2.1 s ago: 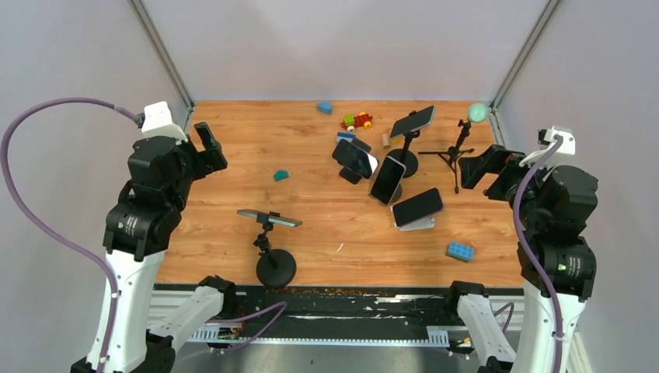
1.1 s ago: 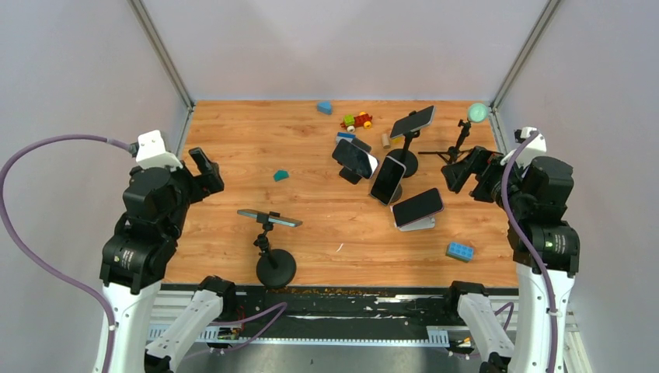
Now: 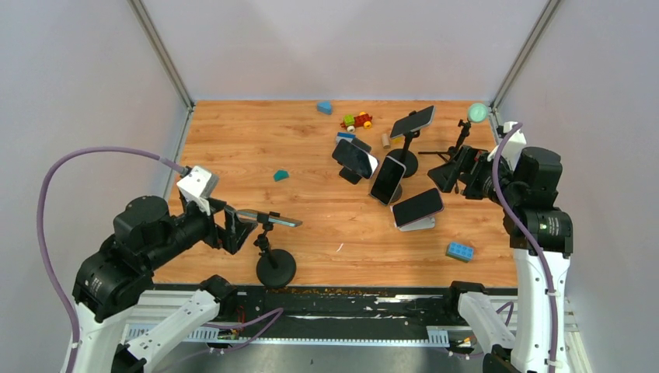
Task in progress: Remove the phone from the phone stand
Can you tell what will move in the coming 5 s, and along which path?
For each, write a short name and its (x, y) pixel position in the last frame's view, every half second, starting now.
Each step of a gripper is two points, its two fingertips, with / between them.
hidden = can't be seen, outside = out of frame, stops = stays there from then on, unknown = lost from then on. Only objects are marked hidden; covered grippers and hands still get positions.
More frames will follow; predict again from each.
black phone with teal edge: (270, 217) (270, 217) (270, 217) (270, 217) (269, 216) (269, 214) (281, 207) (297, 200) (317, 196) (321, 198) (323, 201)
black round-base clamp stand: (274, 253) (274, 253) (274, 253) (274, 253) (273, 252) (272, 251) (275, 242) (285, 233) (303, 223) stops
robot's left gripper: (229, 203)/(258, 220) (237, 232)/(263, 240) (247, 228)/(269, 233) (256, 228)/(274, 232) (259, 231)/(275, 234) (263, 230)/(272, 232) (267, 221)/(275, 223) (287, 204)/(294, 209) (307, 198)/(312, 204) (309, 204)/(313, 211) (311, 205)/(315, 212)
robot's right gripper: (431, 171)/(459, 175) (430, 172)/(459, 176) (430, 173)/(459, 177) (432, 172)/(461, 176) (432, 172)/(461, 176) (432, 172)/(461, 176) (423, 174)/(450, 176) (389, 193)/(410, 182) (369, 197)/(384, 191) (330, 204)/(345, 207) (317, 207)/(332, 211)

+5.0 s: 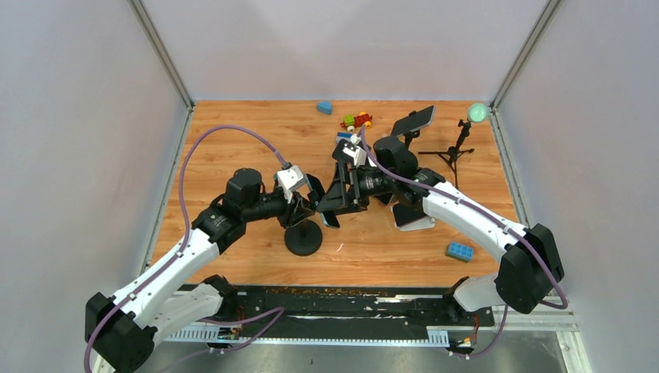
black phone with teal edge: (323, 201) (323, 201) (323, 204) (329, 208) (332, 213) (332, 215) (331, 216) (330, 216) (328, 214) (330, 215) (335, 219)
black round-base clamp stand: (306, 224) (306, 224) (312, 229) (329, 239) (333, 245) (331, 247) (329, 249) (327, 250) (331, 250) (338, 253) (340, 257)
robot's left gripper: (311, 205)/(315, 212) (310, 205)/(315, 212) (313, 210)/(317, 217) (323, 215)/(324, 222) (325, 219)/(325, 227) (324, 219)/(324, 228) (322, 221)/(322, 229) (321, 221)/(322, 229) (321, 221)/(322, 228) (326, 226)/(328, 233) (330, 232)/(331, 241)
robot's right gripper: (317, 207)/(332, 211) (315, 211)/(326, 213) (317, 218)/(327, 213) (329, 231)/(331, 209) (335, 236)/(333, 207) (333, 237)/(333, 208) (328, 240)/(330, 206) (326, 239)/(327, 211) (324, 237)/(327, 210) (327, 236)/(330, 211) (336, 242)/(331, 216)

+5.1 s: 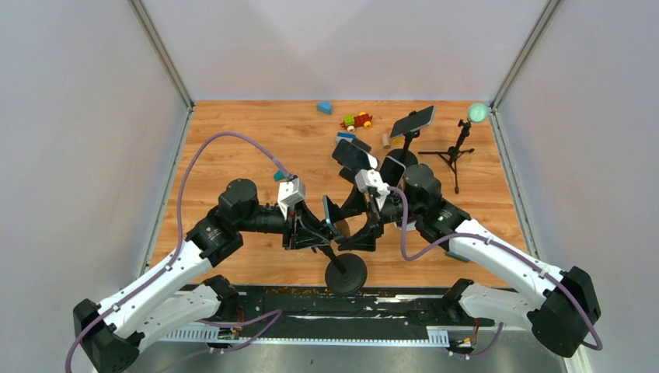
black phone with teal edge: (336, 219) (337, 221) (337, 222) (337, 226) (336, 228) (336, 224) (335, 225) (337, 226) (342, 233) stops
black round-base clamp stand: (340, 258) (339, 257) (339, 256) (341, 260) (342, 263) (343, 261) (343, 261) (345, 260) (352, 262) stops
robot's left gripper: (330, 233)/(331, 242) (332, 231)/(332, 243) (332, 230)/(332, 247) (331, 221)/(332, 243) (332, 219)/(333, 241) (333, 224)/(334, 237) (333, 230)/(334, 236) (335, 232)/(336, 239) (341, 239)/(342, 246) stops
robot's right gripper: (337, 244)/(332, 218) (337, 247)/(332, 219) (336, 247)/(332, 219) (339, 255)/(332, 228) (338, 254)/(333, 226) (336, 250)/(332, 224) (335, 251)/(331, 225) (337, 252)/(333, 225) (344, 256)/(336, 229) stops

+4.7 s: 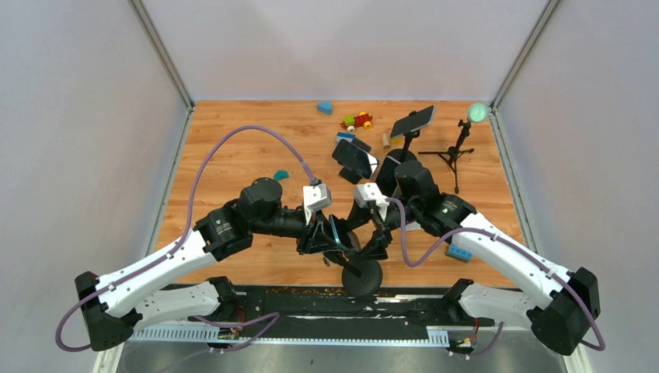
black phone with teal edge: (344, 236) (342, 238) (339, 243) (337, 248) (335, 243) (334, 237) (334, 228) (334, 218) (341, 204) (353, 186) (360, 177)
black round-base clamp stand: (354, 266) (349, 263) (346, 265) (342, 267) (341, 261) (339, 255) (338, 248) (336, 240) (330, 230) (334, 232) (324, 227)
robot's left gripper: (343, 242)/(344, 249) (340, 240)/(341, 248) (336, 247)/(337, 255) (331, 245)/(333, 252) (329, 243)/(331, 251) (325, 232)/(328, 240) (324, 227)/(327, 234) (323, 221)/(327, 227) (320, 210)/(325, 216) (323, 206)/(328, 212) (314, 205)/(319, 211)
robot's right gripper: (348, 259)/(338, 233) (343, 261)/(335, 232) (339, 270)/(332, 240) (335, 270)/(330, 240) (332, 267)/(329, 237) (331, 258)/(331, 228) (330, 251)/(331, 222) (330, 238)/(337, 209) (332, 220)/(347, 195) (344, 199)/(366, 183) (354, 192)/(377, 177)

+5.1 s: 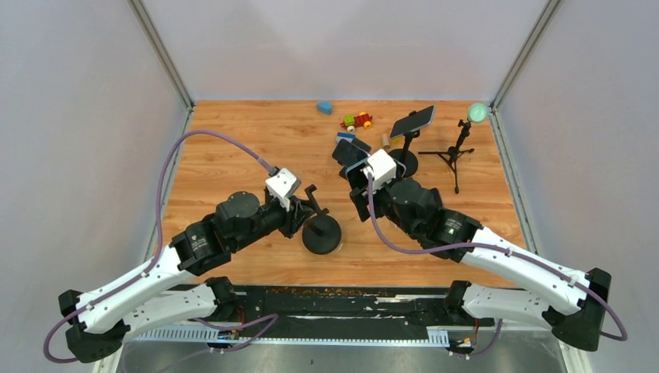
black phone with teal edge: (360, 177) (346, 207) (320, 202) (311, 192) (308, 190) (309, 193) (313, 197) (324, 208) (344, 226) (352, 234) (354, 235)
black round-base clamp stand: (319, 225) (279, 195) (251, 203) (239, 213) stops
robot's left gripper: (309, 203)/(314, 208) (270, 173)/(278, 175) (243, 178)/(251, 180) (233, 191)/(242, 192) stops
robot's right gripper: (354, 194)/(376, 178) (345, 227)/(363, 209) (315, 216)/(335, 205) (306, 204)/(326, 196) (304, 200)/(324, 192) (306, 203)/(324, 192) (313, 211)/(329, 198) (325, 222)/(341, 209) (348, 243)/(364, 229) (357, 251)/(373, 237) (356, 252)/(375, 235)

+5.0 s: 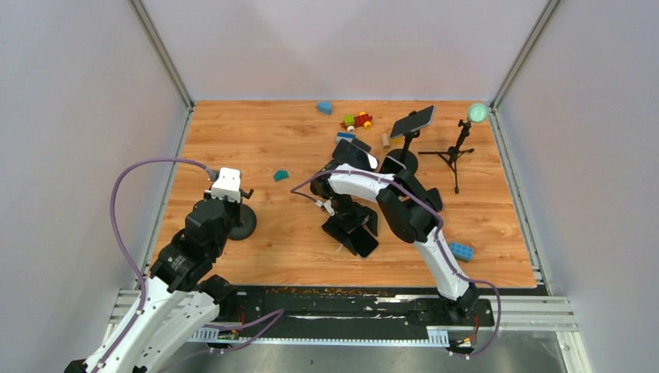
black round-base clamp stand: (238, 215) (238, 215) (237, 211) (232, 188) (224, 176) stops
robot's left gripper: (231, 194)/(240, 196) (231, 194)/(239, 196) (234, 192)/(242, 193) (230, 164)/(238, 164) (206, 151)/(215, 149) (197, 147)/(222, 141) (174, 147)/(205, 135) (210, 177)/(242, 171) (267, 198)/(296, 205) (334, 179)/(356, 198) (380, 156)/(401, 173)
robot's right gripper: (356, 252)/(375, 235) (342, 236)/(361, 216) (327, 198)/(351, 182) (351, 202)/(376, 187) (368, 215)/(393, 200) (371, 214)/(398, 200) (367, 217)/(397, 203) (373, 201)/(406, 192) (409, 191)/(444, 194) (421, 193)/(456, 196) (435, 196)/(470, 196)

